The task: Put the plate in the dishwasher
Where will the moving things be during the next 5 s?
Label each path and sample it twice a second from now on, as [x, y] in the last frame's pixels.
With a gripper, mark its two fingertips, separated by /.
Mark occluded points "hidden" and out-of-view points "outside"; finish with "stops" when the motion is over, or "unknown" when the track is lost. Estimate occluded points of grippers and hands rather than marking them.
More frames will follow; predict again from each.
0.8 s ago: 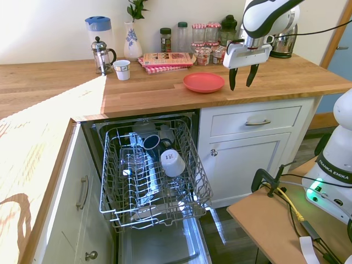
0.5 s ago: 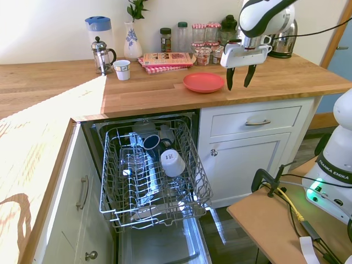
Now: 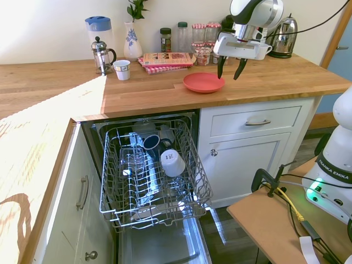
red plate: [204, 82] [204, 82] [204, 82] [203, 82] [200, 82] [196, 82] [180, 72] [158, 109] hidden hidden [143, 198]
gripper: [233, 78]/[218, 77] [228, 83]/[213, 80] [226, 85]/[211, 81] [224, 84]/[212, 81] [221, 85]/[214, 84] [216, 81]/[216, 81] [206, 56]/[206, 56] [170, 80]/[170, 80] [149, 148]/[149, 148] [130, 172]/[130, 172] [140, 167]/[140, 168]

